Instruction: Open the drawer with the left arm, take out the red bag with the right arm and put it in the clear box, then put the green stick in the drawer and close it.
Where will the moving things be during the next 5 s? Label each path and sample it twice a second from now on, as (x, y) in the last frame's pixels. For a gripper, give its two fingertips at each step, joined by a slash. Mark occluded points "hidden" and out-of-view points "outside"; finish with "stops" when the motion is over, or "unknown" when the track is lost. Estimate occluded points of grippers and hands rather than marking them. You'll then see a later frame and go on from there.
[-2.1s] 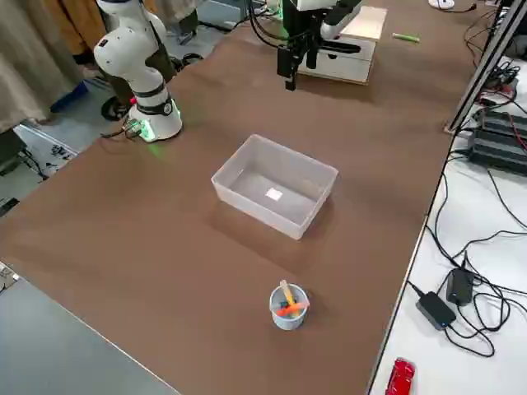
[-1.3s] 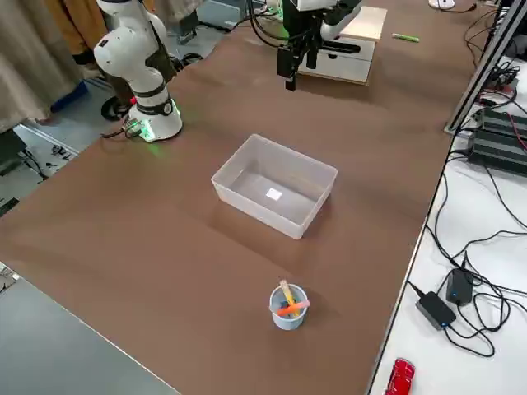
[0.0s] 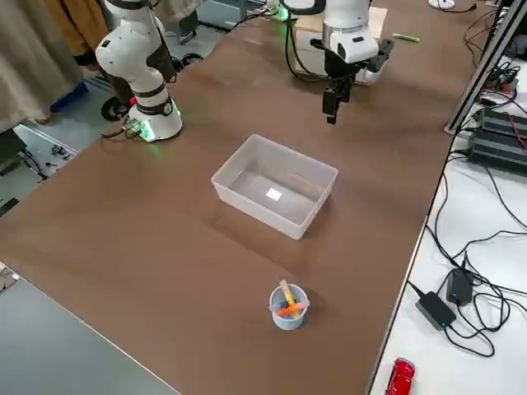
white wooden drawer with black handle: (338, 35) (338, 35) (338, 35) (338, 35) (338, 35) (338, 36) (337, 39) (336, 42) (335, 45) stops
robot's left gripper: (368, 5)/outside (346, 43)/(348, 31) (334, 54)/(337, 40) (331, 56)/(336, 42) (330, 62)/(334, 48) (330, 63)/(335, 48) (326, 65)/(331, 51) (320, 67)/(326, 54) (313, 68)/(320, 56) (307, 68)/(315, 57) (302, 68)/(310, 58)

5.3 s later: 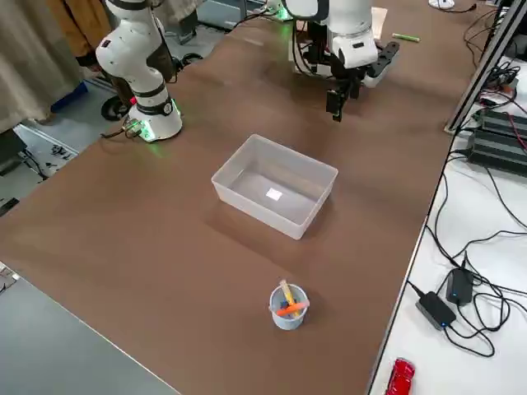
robot's left gripper: (315, 67)/(322, 57) (315, 68)/(321, 57) (318, 59)/(324, 48) (359, 22)/(362, 11) outside outside (409, 21)/(411, 13) (414, 23)/(417, 14) (413, 29)/(416, 19) (412, 35)/(416, 26) (410, 38)/(413, 30)
robot's right gripper: (338, 117)/(354, 97) (343, 90)/(366, 75) (344, 74)/(370, 63) (344, 66)/(372, 58) (336, 32)/(362, 32) (326, 39)/(350, 41) (322, 48)/(344, 50) (321, 47)/(342, 49) (322, 46)/(343, 48) (329, 46)/(342, 47) (329, 48)/(341, 49)

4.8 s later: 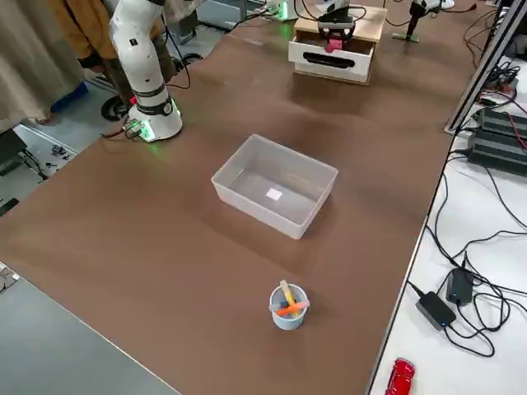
red cube-shaped bag: (333, 48) (338, 48) (342, 48) (342, 61) (336, 94) (327, 125) (305, 150) (284, 175) (276, 188) (278, 192) (279, 195)
green stick: (406, 38) (408, 31) (410, 23) (411, 19) hidden hidden hidden (333, 39) hidden hidden hidden
robot's left gripper: (410, 38)/(413, 29) (411, 37)/(412, 33) (413, 33)/(413, 31) (416, 8)/(416, 6) outside outside (367, 14)/(367, 13) (339, 33)/(340, 31) (337, 45)/(338, 39) (362, 26)/(363, 16) outside
robot's right gripper: (329, 47)/(342, 47) (330, 48)/(343, 49) (334, 44)/(347, 44) (340, 50)/(354, 49) (334, 81)/(348, 78) (320, 124)/(332, 115) (294, 173)/(302, 161) (274, 187)/(281, 175) (269, 186)/(276, 174) (271, 188)/(282, 170) (288, 165)/(301, 143)

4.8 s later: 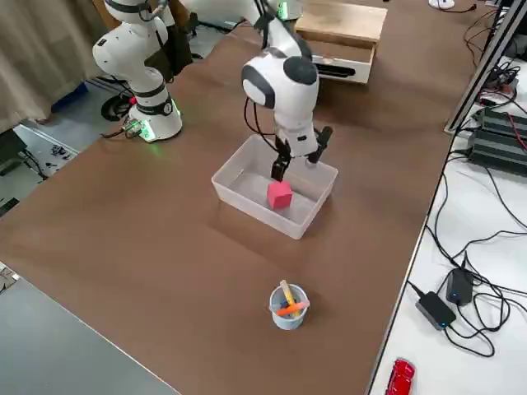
white wooden drawer with black handle: (332, 58) (332, 58) (332, 58) (332, 58) (332, 58) (332, 56) (334, 50) (336, 43) stops
robot's right gripper: (279, 179)/(291, 157) (305, 133)/(321, 117) (324, 79)/(329, 77) (324, 69)/(325, 68) (324, 69)/(325, 69) (324, 68)/(325, 68) (326, 59)/(327, 59) (333, 37)/(334, 37) (341, 37)/(343, 37) (350, 52)/(351, 52) (340, 55)/(342, 55)

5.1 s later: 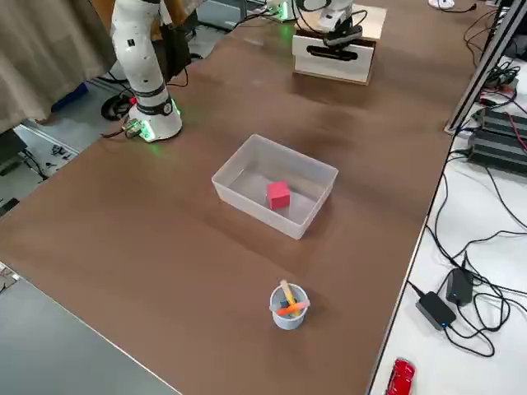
robot's right gripper: (340, 54)/(342, 54) (338, 45)/(340, 45) (339, 45)/(340, 45) (350, 43)/(351, 42) (354, 57)/(356, 56) (341, 86)/(355, 75) (326, 95)/(342, 74) (304, 72)/(321, 53) (294, 65)/(311, 47) (294, 64)/(311, 45) (298, 59)/(315, 40)

